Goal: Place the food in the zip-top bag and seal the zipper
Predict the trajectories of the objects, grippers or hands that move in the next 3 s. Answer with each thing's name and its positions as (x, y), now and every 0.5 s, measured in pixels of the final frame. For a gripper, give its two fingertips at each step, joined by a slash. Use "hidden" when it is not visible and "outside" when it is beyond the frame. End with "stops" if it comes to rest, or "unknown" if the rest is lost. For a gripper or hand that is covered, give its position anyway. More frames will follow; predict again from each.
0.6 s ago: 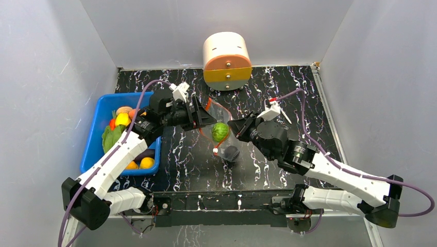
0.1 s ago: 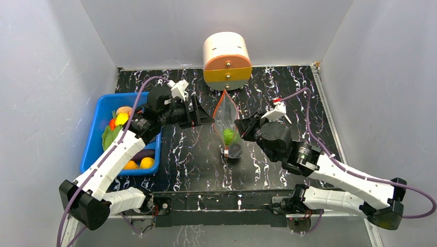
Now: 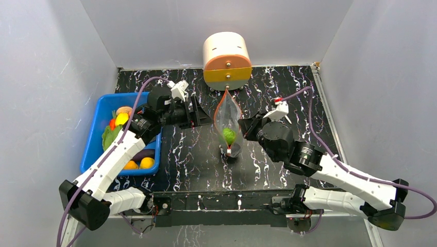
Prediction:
clear zip-top bag with orange zipper: (228, 126) (239, 131) (248, 135) (246, 137) (243, 140) (238, 140) (234, 139)
bumpy green fruit: (229, 136) (243, 140) (255, 144) (253, 145) (250, 145) (244, 147) (237, 148)
dark round fruit: (232, 149) (247, 153) (259, 156) (258, 157) (257, 158) (248, 160) (239, 161)
robot's left gripper: (203, 123)/(213, 121) (195, 126)/(208, 124) (174, 126)/(188, 123) (147, 118)/(161, 111) (117, 120)/(131, 112) (111, 140)/(128, 134) (107, 140)/(124, 137)
robot's right gripper: (240, 120)/(240, 120) (262, 117)/(262, 117) (245, 132)/(245, 132) (245, 130)/(245, 130) (243, 134)/(243, 134) stops

